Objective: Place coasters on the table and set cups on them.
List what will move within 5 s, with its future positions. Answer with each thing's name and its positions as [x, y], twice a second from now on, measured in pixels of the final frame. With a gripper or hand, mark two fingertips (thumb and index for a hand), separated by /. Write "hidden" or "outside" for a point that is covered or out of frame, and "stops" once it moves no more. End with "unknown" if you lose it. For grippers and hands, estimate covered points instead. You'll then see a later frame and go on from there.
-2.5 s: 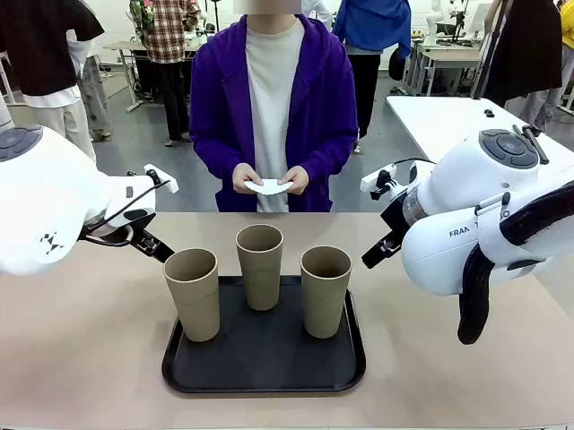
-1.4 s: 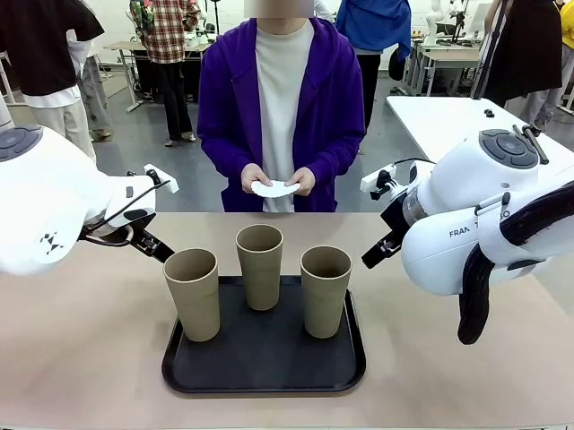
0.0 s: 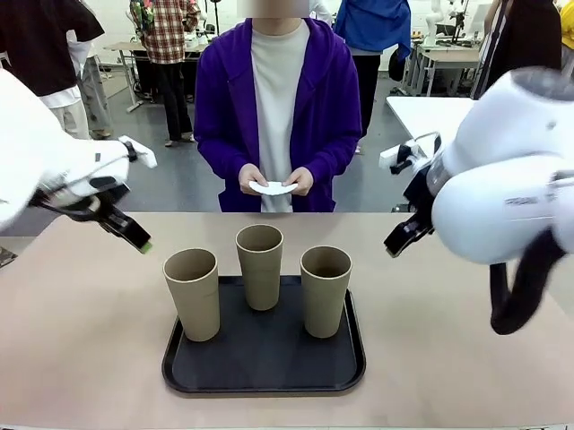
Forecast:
white paper coaster: [280, 188] [277, 187] [275, 187] [276, 188] [277, 189] [280, 190] [286, 191] [312, 199] [422, 233] [443, 247] [442, 248]
hand on the left: [267, 185]/[262, 193] [262, 185]/[259, 193] [261, 185]/[257, 193] [261, 186]/[258, 193] [262, 187]/[258, 193] [261, 188]/[258, 194] [260, 189]/[259, 195] [259, 189]/[260, 195] [259, 187]/[264, 193] stops
hand on the right: [283, 185]/[289, 192] [280, 184]/[286, 191] [279, 184]/[284, 191] [279, 185]/[285, 192] [280, 185]/[286, 192] [284, 185]/[288, 193] [294, 185]/[292, 193] [322, 191]/[317, 198] [420, 224]/[425, 220] [430, 228]/[444, 229] [300, 191]/[304, 197]
robot's left gripper: [151, 252]/[121, 232] [105, 257]/[75, 235] [109, 251]/[80, 235] [79, 209]/[81, 231] [15, 224]/[32, 263] outside/[6, 265] stops
robot's right gripper: [422, 233]/[389, 254] [451, 247]/[411, 272] [453, 248]/[412, 272] [481, 231]/[457, 209] [541, 267]/[544, 229] [572, 296]/outside outside stops

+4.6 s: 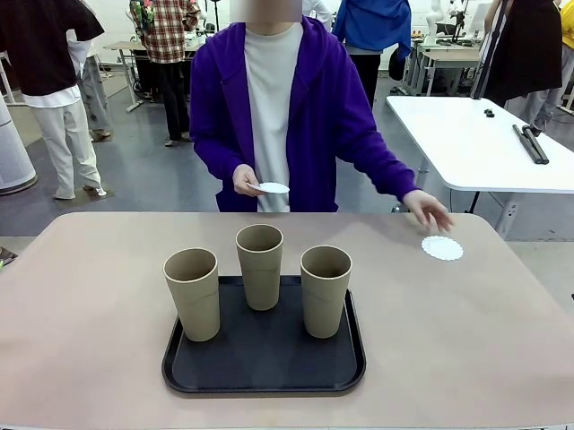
stack of white paper coasters: [269, 187] [262, 185] [250, 188] [247, 189] [257, 187] [260, 185] [263, 183] [265, 182] stops
hand on the left: [258, 185]/[265, 193] [254, 186]/[258, 192] [241, 187]/[247, 193] [239, 189]/[242, 195] [249, 186]/[250, 193] [252, 185]/[254, 191] [254, 183]/[259, 189] [257, 182]/[262, 187] stops
hand on the right: [428, 228]/[444, 230] [268, 182]/[269, 189] [259, 186]/[256, 193] [257, 186]/[253, 193] [268, 185]/[266, 191] [272, 183]/[268, 189] [276, 180]/[270, 187] [279, 178]/[271, 185] stops
robot's right gripper: outside outside outside outside [570, 264]/[572, 239] [512, 226]/[508, 234] [427, 230]/[417, 253] [403, 244]/[393, 269] [402, 235]/[395, 260] [412, 221]/[423, 246] [388, 271]/[401, 297]

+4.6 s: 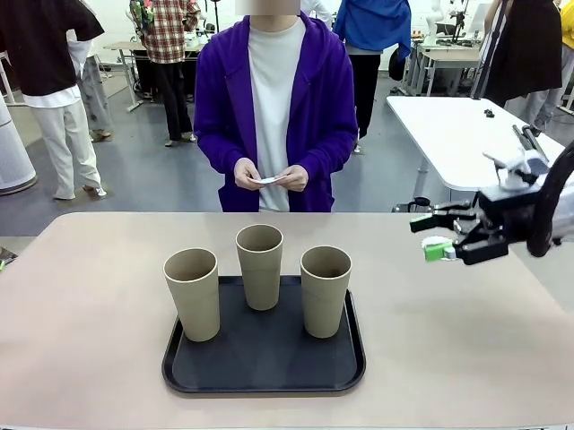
robot's right gripper: [410, 234]/[423, 258] [384, 269]/[396, 296] [373, 268]/[382, 298] [372, 270]/[381, 300] [361, 282]/[373, 312] [351, 281]/[364, 311] [338, 283]/[352, 312] [330, 286]/[344, 315] [320, 290]/[334, 319] [309, 297]/[322, 321] [308, 295]/[320, 319]

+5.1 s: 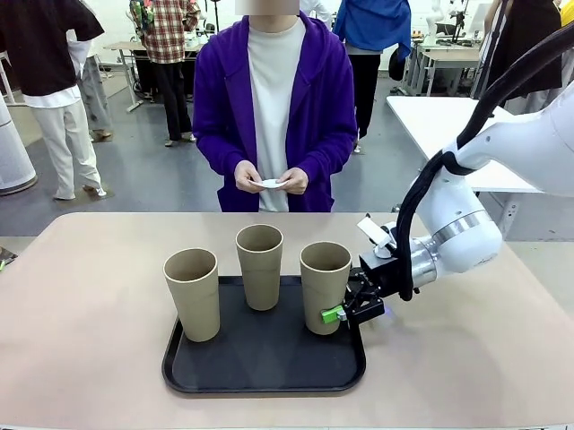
beige cup: [324, 288] [345, 240] [359, 185] [403, 170] [447, 155] [483, 144] [483, 146] [484, 149] [475, 163] [461, 188] [456, 202]
robot's right gripper: [308, 293]/[321, 318] [329, 245]/[338, 270] [342, 199]/[347, 222] [341, 200]/[347, 223] [383, 174]/[386, 191] [471, 154]/[468, 164] [470, 153]/[466, 162] [473, 153]/[470, 163] [458, 175]/[456, 186] [448, 198]/[448, 209] [443, 212]/[445, 224]

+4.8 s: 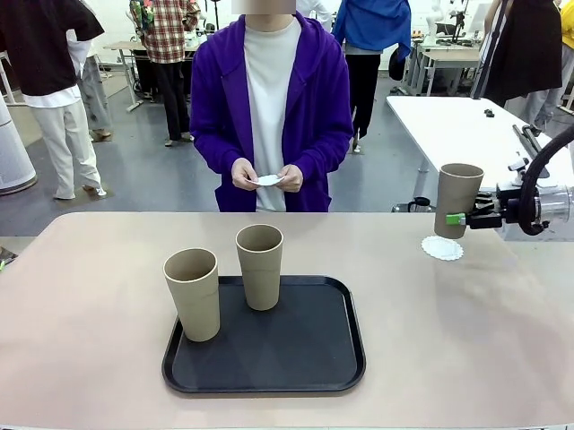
beige cup: [457, 200] [455, 205] [453, 211] [452, 215] [452, 218] [451, 219] [453, 219] [454, 218] stops
robot's right gripper: [444, 208]/[446, 219] [444, 215]/[447, 227] [441, 219]/[445, 231] [437, 221]/[441, 233] [438, 223]/[441, 235] [439, 223]/[444, 237] [440, 224]/[445, 239] [444, 229]/[448, 245] [452, 228]/[454, 244] [466, 228]/[467, 245] [503, 222]/[492, 234]

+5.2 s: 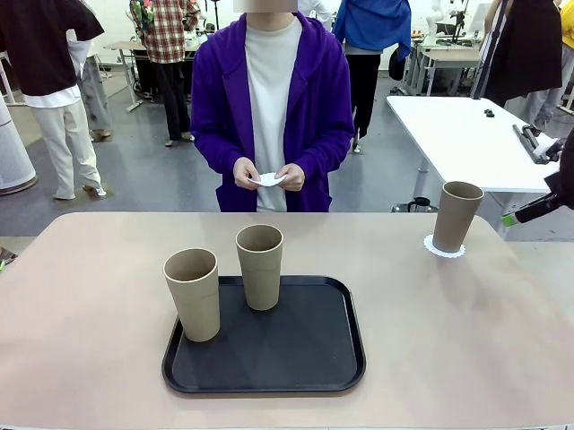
robot's right gripper: [524, 213]/[505, 222] [556, 190]/[521, 197] [557, 169]/[519, 177] [557, 168]/[519, 176] [556, 168]/[519, 175] [557, 170]/[519, 177] outside/[558, 225] outside/[568, 229] outside outside outside

